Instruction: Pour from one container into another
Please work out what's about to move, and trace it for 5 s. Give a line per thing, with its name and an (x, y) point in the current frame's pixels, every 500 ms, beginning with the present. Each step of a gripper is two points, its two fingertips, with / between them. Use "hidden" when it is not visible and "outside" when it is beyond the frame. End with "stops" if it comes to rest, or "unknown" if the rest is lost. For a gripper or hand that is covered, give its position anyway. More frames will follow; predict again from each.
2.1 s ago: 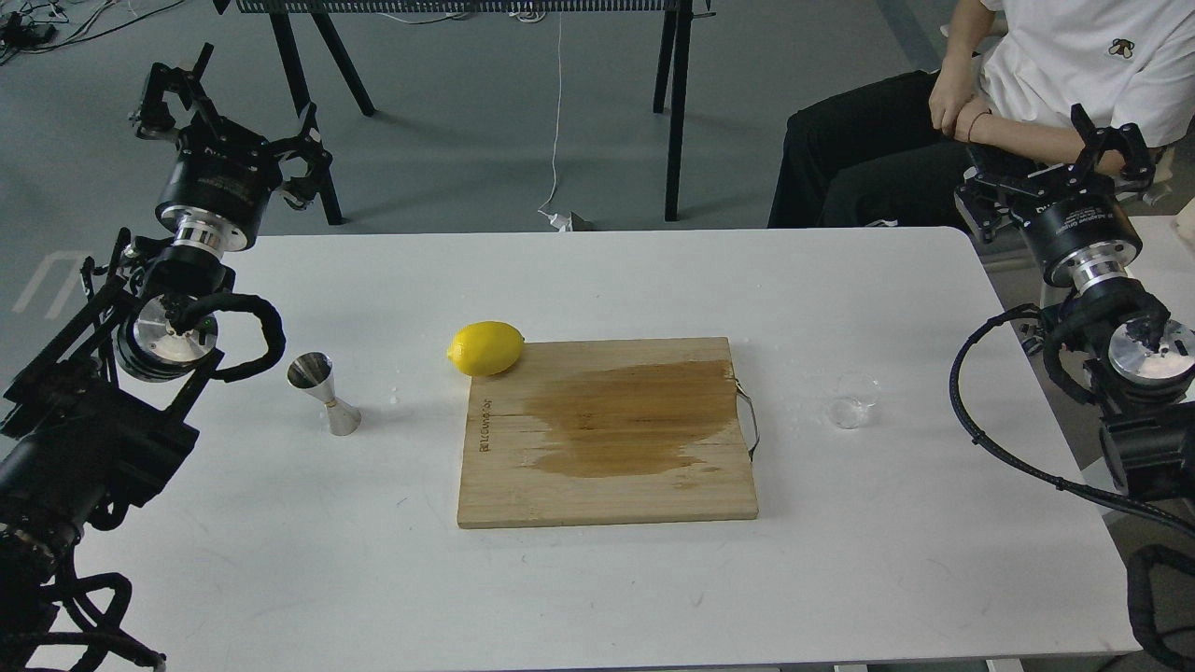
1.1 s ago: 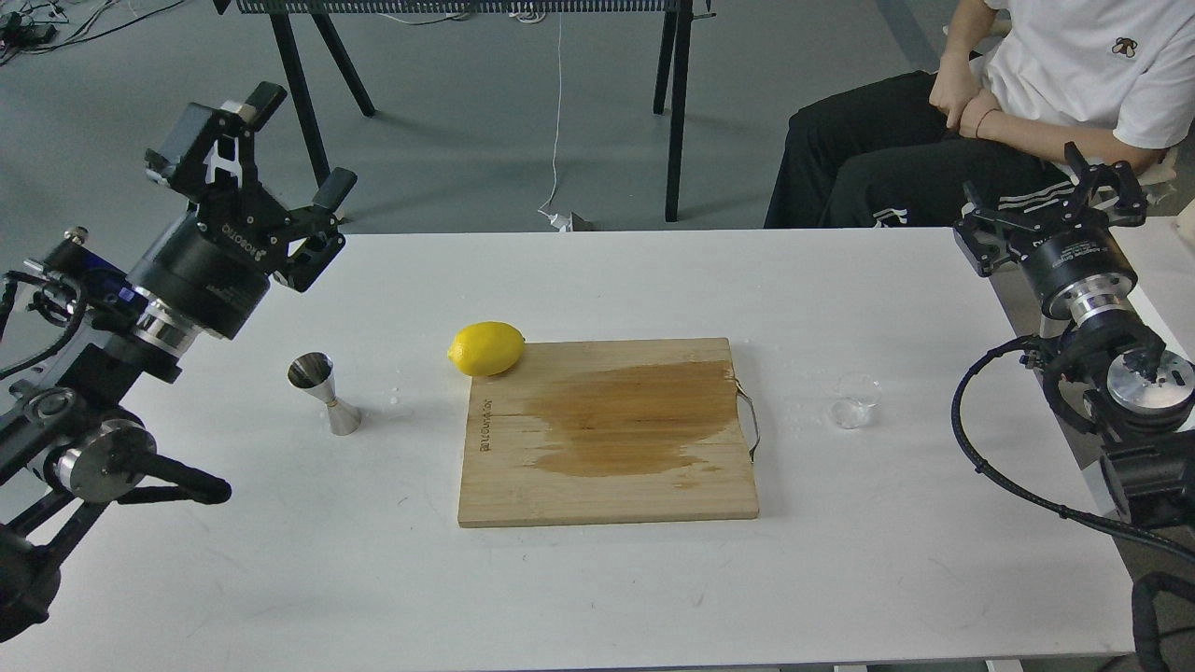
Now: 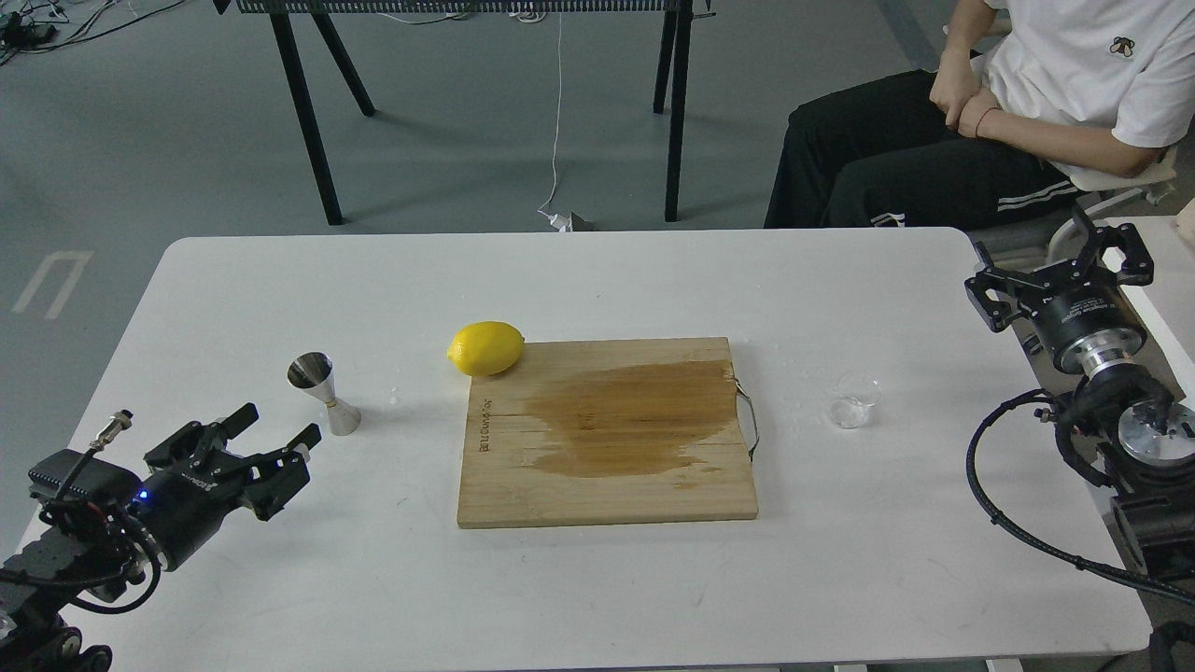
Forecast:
steel jigger: (323, 394) (323, 394) (323, 394) (320, 357) (344, 309) (564, 284) (621, 328) (616, 367) (617, 372) (615, 376) (622, 382)
robot's left gripper: (318, 435)/(260, 415) (353, 420)/(304, 407) (358, 396)/(326, 388) (339, 394)/(335, 394) (348, 295)/(344, 293) (608, 270)/(606, 269) (640, 354)/(638, 352) (626, 377)/(623, 375) (623, 386)/(615, 380) (629, 390)/(614, 380) (646, 391)/(624, 376)
robot's right gripper: (1076, 210)/(986, 242) (1077, 210)/(987, 242) (1078, 212)/(988, 244) (1080, 211)/(990, 243) (1091, 208)/(1000, 241) (1162, 206)/(1063, 241) (1167, 215)/(1068, 249) stops

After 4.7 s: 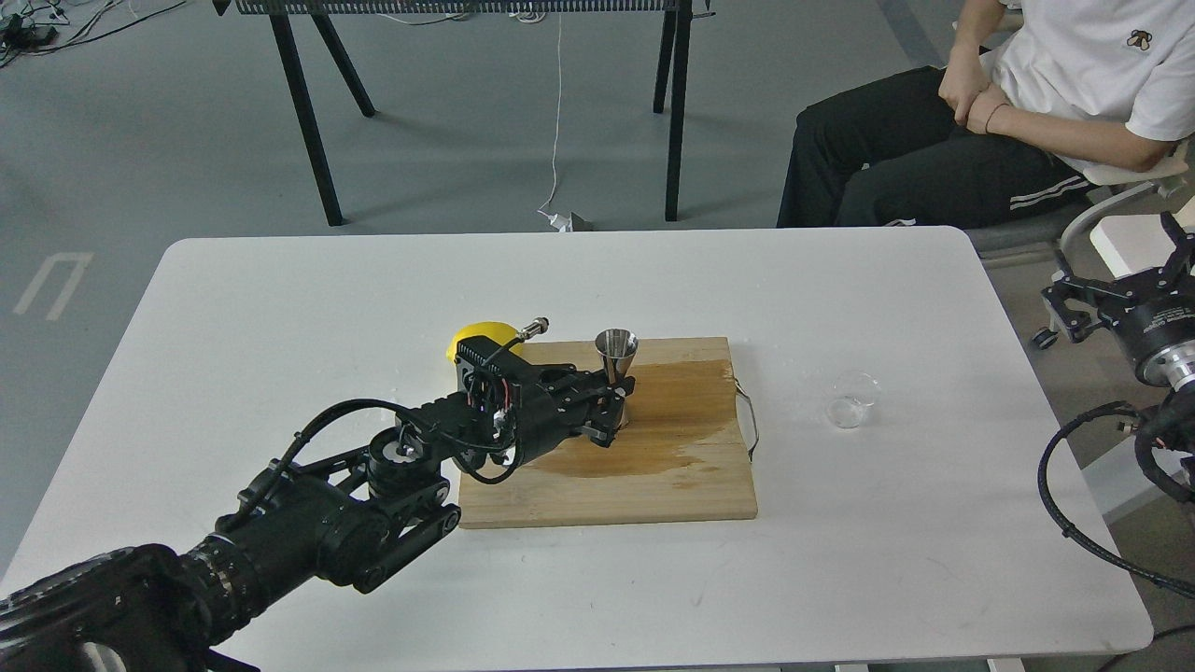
robot's left gripper: (635, 389)/(617, 377) (658, 391)/(629, 371) (674, 401)/(634, 367) (685, 349)/(641, 313) (577, 125)/(521, 124) outside/(341, 52) (211, 24)/(311, 84) stops
robot's right gripper: (1165, 216)/(1066, 250) (1167, 215)/(1068, 249) (1167, 216)/(1068, 250) (1168, 216)/(1069, 250) outside/(1113, 243) outside/(1105, 296) (1044, 383)/(959, 402) (960, 408)/(886, 423) (918, 406)/(850, 419) (904, 390)/(842, 402) (885, 391)/(832, 399)

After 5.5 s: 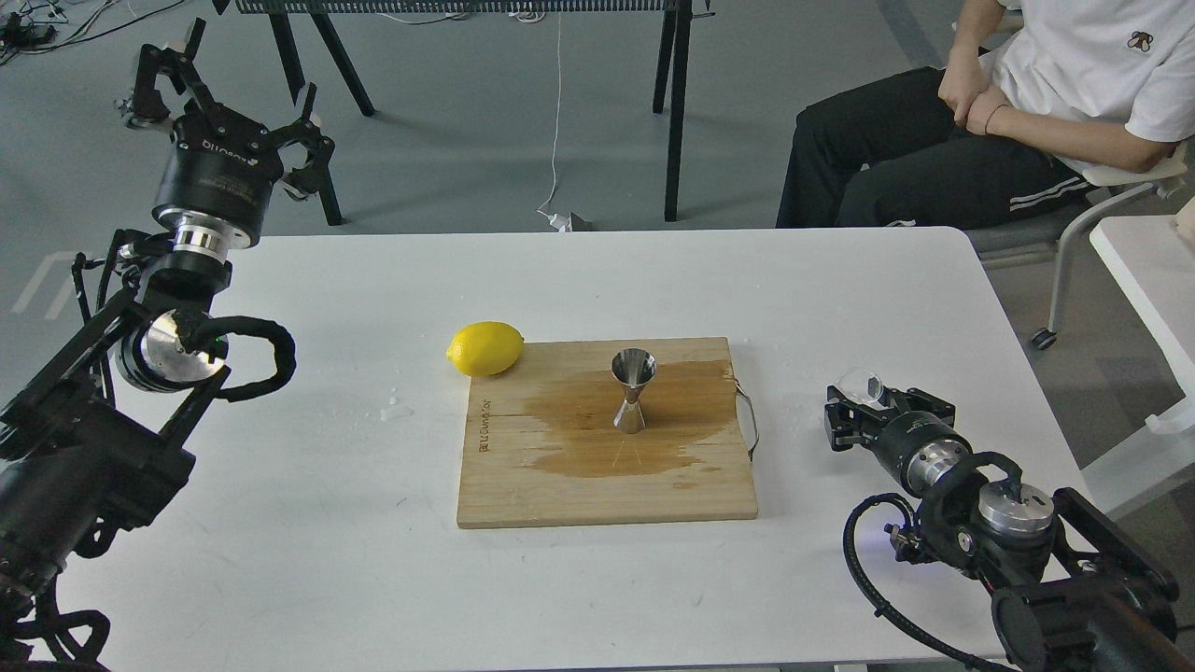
small clear glass cup: (855, 398) (842, 358) (786, 309) (718, 292) (677, 307) (656, 324) (651, 330) (647, 324) (645, 320) (641, 316) (629, 324)
robot's right gripper: (872, 384)/(837, 390) (854, 377)/(823, 383) (795, 279)/(766, 299) (714, 266)/(692, 296) (673, 277)/(661, 311) (656, 293)/(653, 327) (645, 298)/(649, 330) (635, 302)/(644, 330) (634, 302)/(646, 328) (627, 299)/(641, 322) (608, 315)/(627, 332)

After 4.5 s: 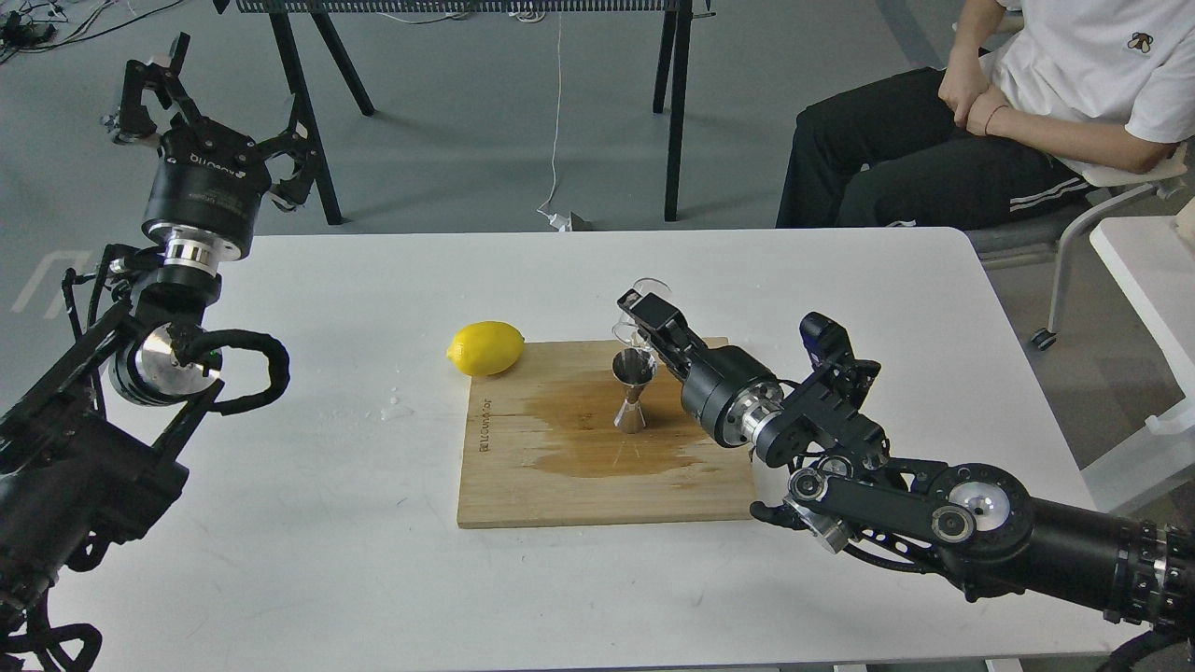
small clear glass cup: (640, 315) (627, 325) (642, 319) (689, 286) (787, 259) (862, 310) (872, 378) (867, 401) stops
robot's left gripper: (189, 41)/(291, 97) (191, 43)/(293, 99) (192, 45)/(293, 100) (193, 49)/(293, 104) (193, 49)/(294, 105) (194, 50)/(294, 105) (194, 53)/(294, 108) (197, 61)/(296, 115) (197, 64)/(296, 118) stops
robot's right gripper: (627, 299)/(641, 321) (609, 316)/(628, 331) (619, 318)/(640, 330) (662, 268)/(677, 290) (807, 216)/(792, 251) (906, 310)/(876, 329) (873, 368)/(844, 380) (880, 393)/(847, 406) (902, 394)/(841, 418) (925, 343)/(858, 372) (976, 181)/(895, 226)

